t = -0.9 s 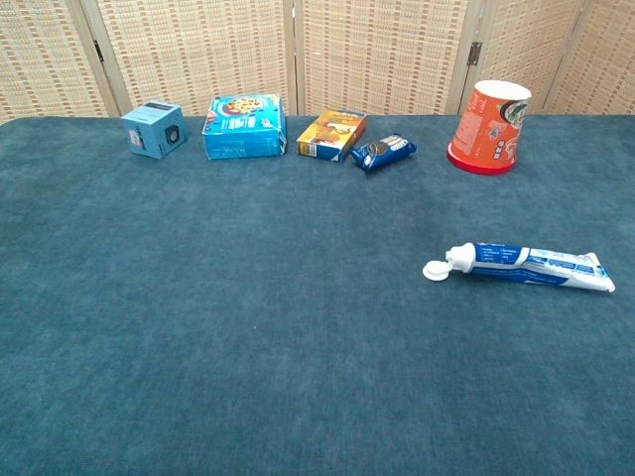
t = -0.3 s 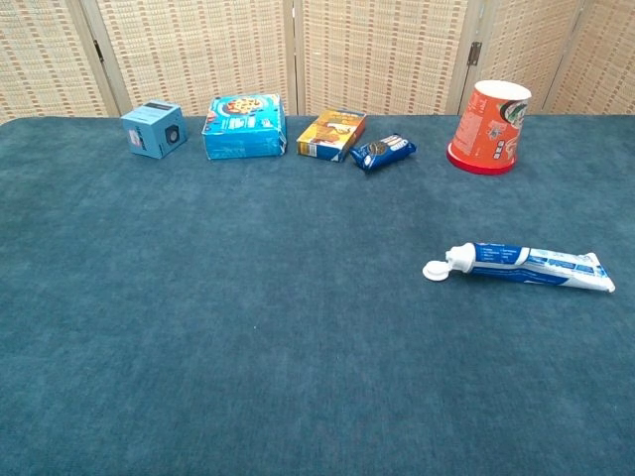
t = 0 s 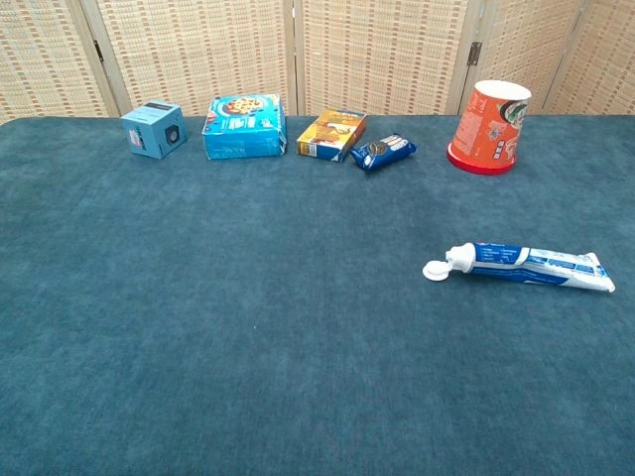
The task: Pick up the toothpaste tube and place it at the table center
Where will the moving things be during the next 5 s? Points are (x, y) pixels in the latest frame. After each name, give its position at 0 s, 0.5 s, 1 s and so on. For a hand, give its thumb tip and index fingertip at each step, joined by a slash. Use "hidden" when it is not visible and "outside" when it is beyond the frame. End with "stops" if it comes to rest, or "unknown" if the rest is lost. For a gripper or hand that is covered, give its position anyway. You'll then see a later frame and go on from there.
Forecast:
blue and white toothpaste tube: (523, 266) (523, 266) (523, 266) (523, 266) (523, 263) (513, 258) (447, 232) (345, 199) (287, 180) (270, 187) (267, 197)
left robot hand: outside outside outside outside outside outside outside (43, 156)/(71, 8) (116, 160)/(152, 4) (165, 159)/(199, 1) (178, 148)/(202, 0)
right robot hand: outside (633, 214)/(613, 152) (565, 254)/(525, 196) (523, 274)/(488, 230) (514, 270)/(492, 240) (504, 261)/(487, 235) (440, 234)/(426, 201) (342, 201)/(331, 162) (284, 182)/(278, 141) (267, 190)/(263, 147) (265, 201)/(263, 156)

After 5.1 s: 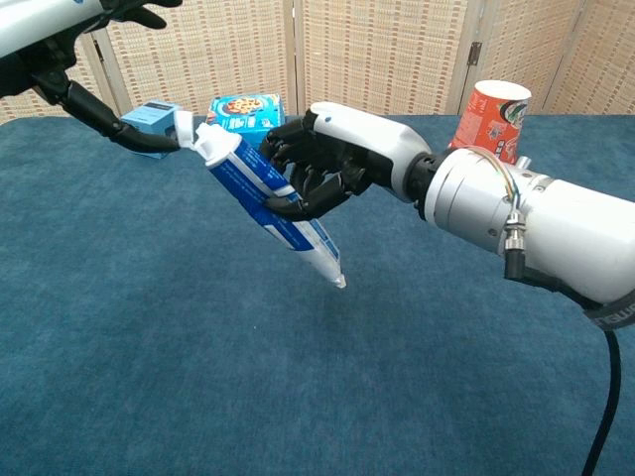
blue and white toothpaste tube: (267, 199) (272, 203) (287, 196) (221, 185) (186, 175) (181, 173) (181, 174) (214, 187) (301, 214) (332, 258) (317, 280)
left robot hand: (180, 146)/(201, 0) (177, 122)/(185, 0) (134, 0)/(179, 0) (159, 0)/(210, 0) (178, 0)/(233, 3) (189, 1)/(249, 16) (194, 12)/(254, 29) (176, 11)/(235, 30) (128, 5)/(186, 22) (90, 20)/(141, 33) (73, 107)/(79, 43)
right robot hand: (265, 203)/(263, 158) (272, 208)/(269, 163) (287, 199)/(283, 155) (223, 192)/(219, 145) (187, 181)/(187, 134) (177, 174)/(180, 127) (174, 173)/(178, 128) (207, 186)/(206, 143) (293, 215)/(281, 180) (371, 229)/(336, 181) (450, 181)/(402, 112)

